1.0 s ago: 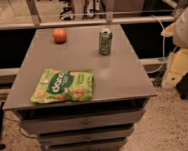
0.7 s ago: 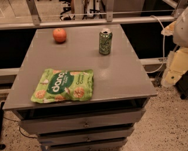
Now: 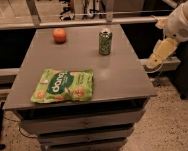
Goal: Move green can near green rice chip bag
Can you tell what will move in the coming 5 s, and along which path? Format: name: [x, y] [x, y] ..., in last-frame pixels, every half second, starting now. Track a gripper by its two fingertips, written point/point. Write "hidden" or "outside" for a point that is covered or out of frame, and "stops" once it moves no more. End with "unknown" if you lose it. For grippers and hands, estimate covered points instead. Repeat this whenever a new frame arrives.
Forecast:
green soda can: [105, 42] [105, 42] [105, 42] [105, 42] [105, 42] [106, 42] [111, 41] [119, 49] [123, 58] [117, 64] [112, 70]
robot gripper with yellow fingers: [149, 66]/[156, 25] [131, 57]/[144, 25] [116, 51]/[131, 25] [103, 48]/[117, 26] [97, 44]/[107, 28] [97, 41]/[102, 31] [102, 37]/[105, 30] [109, 45]/[112, 37] [115, 55]/[116, 46] [109, 60]/[111, 51] [104, 65]/[105, 56]

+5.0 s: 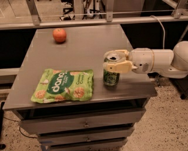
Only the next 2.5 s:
green soda can: [112, 70] [107, 73] [106, 75] stops
robot gripper with yellow fingers: [104, 65]/[105, 56] [99, 70]/[100, 59] [97, 73]/[98, 60] [98, 80]/[98, 59] [103, 92]/[102, 55] [117, 85]/[115, 49]

